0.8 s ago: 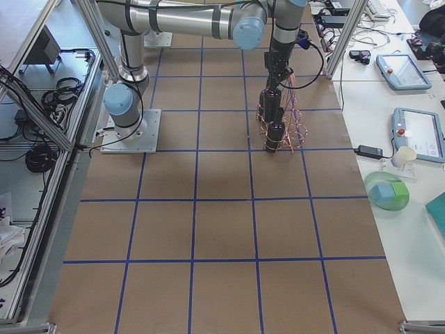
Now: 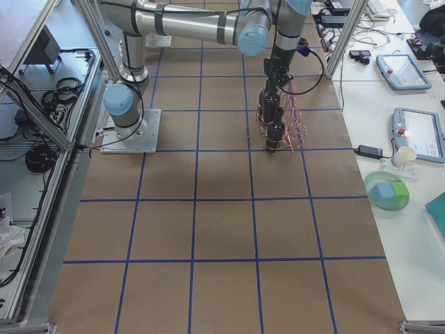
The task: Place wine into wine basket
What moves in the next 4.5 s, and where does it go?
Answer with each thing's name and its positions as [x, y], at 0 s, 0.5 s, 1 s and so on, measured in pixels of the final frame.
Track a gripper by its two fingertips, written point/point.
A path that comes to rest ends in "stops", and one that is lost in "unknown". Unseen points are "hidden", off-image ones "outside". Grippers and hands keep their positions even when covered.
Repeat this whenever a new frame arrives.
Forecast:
dark wine bottle: [270, 107] [270, 110] [270, 112] [269, 114] stops
robot's right gripper: [270, 87]/[275, 92] [269, 92]/[274, 97] [269, 96]/[274, 100] [268, 97]/[274, 102] [267, 100]/[273, 104] [266, 100]/[271, 105] [261, 92]/[274, 103] [256, 68]/[269, 80] [258, 53]/[262, 68] [249, 47]/[248, 63]

